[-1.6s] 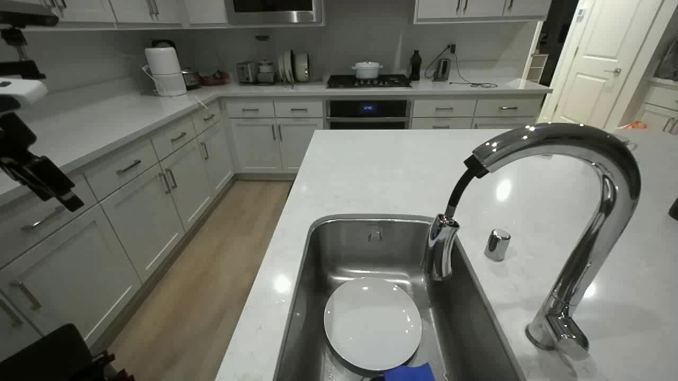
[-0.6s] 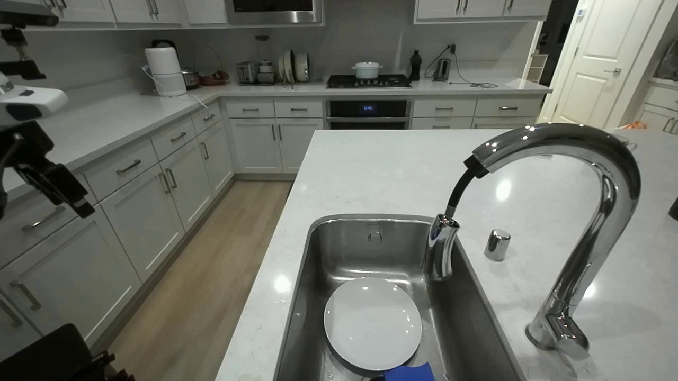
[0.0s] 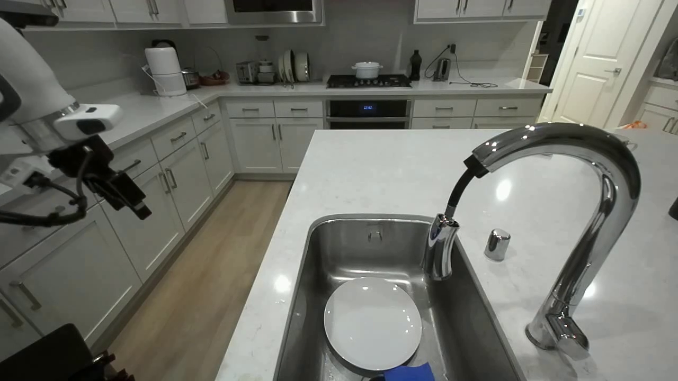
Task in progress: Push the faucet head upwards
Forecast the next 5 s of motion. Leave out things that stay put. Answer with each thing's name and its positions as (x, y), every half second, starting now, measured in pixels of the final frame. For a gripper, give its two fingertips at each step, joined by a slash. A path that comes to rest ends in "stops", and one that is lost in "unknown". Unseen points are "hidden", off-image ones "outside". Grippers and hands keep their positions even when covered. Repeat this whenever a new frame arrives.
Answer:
gripper: (145, 216)/(122, 207) (204, 214)/(185, 204) (239, 219)/(226, 210) (253, 236)/(241, 222) (273, 260)/(256, 241) (295, 277)/(276, 254) (320, 296)/(300, 271) (328, 292)/(311, 268) (327, 293)/(312, 268) (337, 289)/(323, 263) (383, 270)/(366, 247)

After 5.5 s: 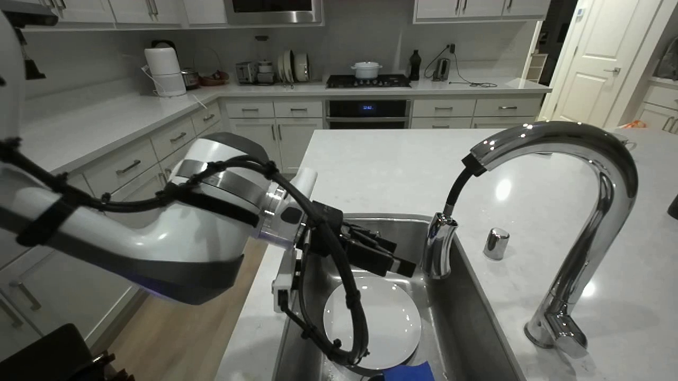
chrome faucet spray head: (441, 246) (441, 246) (441, 246) (441, 246) (441, 247) (442, 247) (440, 240) (437, 229) (435, 222) (434, 210) (439, 203)
gripper: (412, 269)/(395, 249) (425, 268)/(410, 251) (436, 273)/(423, 256) (447, 268)/(433, 248) (456, 266)/(448, 254) (456, 267)/(449, 253) (447, 256)/(442, 242) (447, 246)/(441, 232) (440, 238)/(435, 226) (441, 225)/(436, 214) (449, 217)/(443, 206)

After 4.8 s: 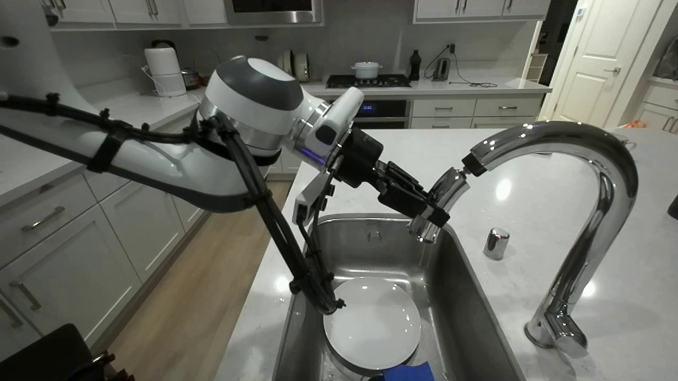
chrome faucet spray head: (439, 204) (441, 200) (441, 196) (441, 194) (441, 194) (447, 196) (450, 196) (453, 196) stops
gripper: (445, 221)/(440, 210) (451, 215)/(444, 204) (448, 215)/(443, 204) (448, 210)/(444, 200) (450, 210)/(446, 199) (454, 213)/(452, 200) (454, 213)/(455, 197) (471, 187)/(468, 175) (496, 129)/(488, 123) (485, 127)/(470, 121) (461, 130)/(440, 139)

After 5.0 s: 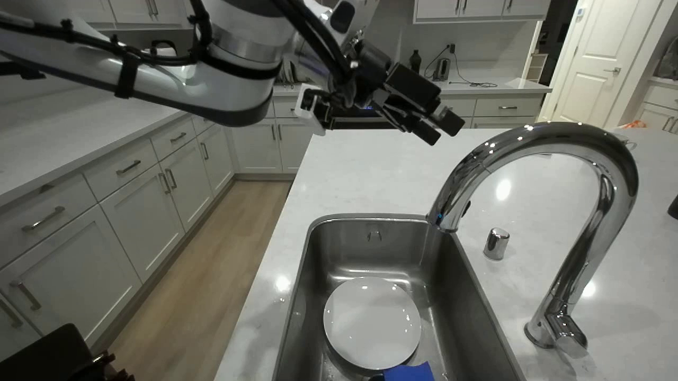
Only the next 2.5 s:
gripper: (461, 130)/(440, 139) (438, 135)/(407, 153) (421, 109)/(381, 139) (409, 104)/(366, 136) stops

